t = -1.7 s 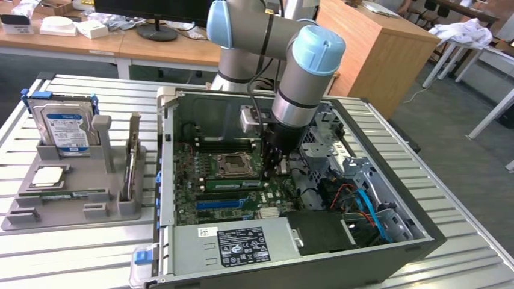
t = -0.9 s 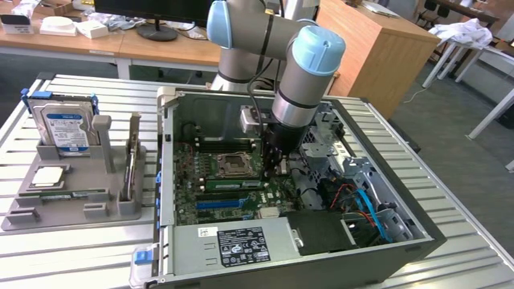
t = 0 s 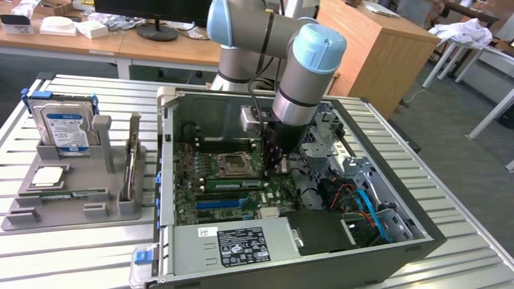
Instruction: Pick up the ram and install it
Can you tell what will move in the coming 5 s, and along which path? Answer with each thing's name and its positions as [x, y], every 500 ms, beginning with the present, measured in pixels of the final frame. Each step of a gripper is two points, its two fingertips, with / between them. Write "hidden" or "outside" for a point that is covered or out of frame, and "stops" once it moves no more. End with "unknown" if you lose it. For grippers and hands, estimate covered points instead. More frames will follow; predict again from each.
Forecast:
black robot gripper: [267, 177]/[267, 175] [268, 175]/[268, 172] [269, 172]/[269, 169] [270, 169]/[270, 166] [271, 165]/[271, 162] [272, 161]/[272, 159] [273, 158]/[273, 156] [274, 156]/[274, 154] [274, 156]/[274, 153] [271, 156]/[271, 153] [267, 156]/[267, 153]

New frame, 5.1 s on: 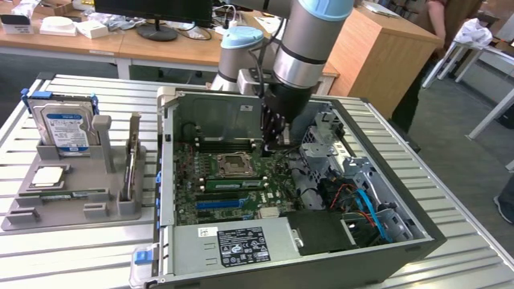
black robot gripper: [267, 156]/[267, 153] [260, 156]/[260, 153] [254, 156]/[254, 154] [247, 157]/[247, 154] [241, 157]/[241, 154] [236, 157]/[236, 154] [231, 157]/[231, 154] [226, 157]/[226, 155] [223, 157]/[223, 155] stops

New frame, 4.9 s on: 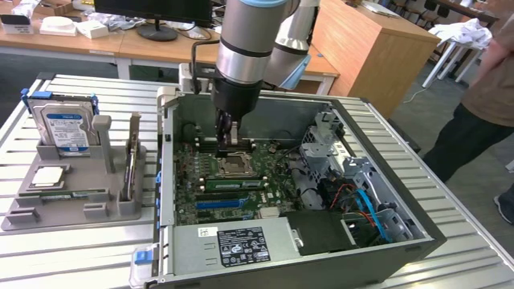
black robot gripper: [221, 157]/[221, 155] [225, 157]/[225, 154] [228, 157]/[228, 154] [230, 157]/[230, 154] [231, 157]/[231, 155] [233, 157]/[233, 155] [234, 157]/[234, 155] [233, 160]/[233, 158] stops

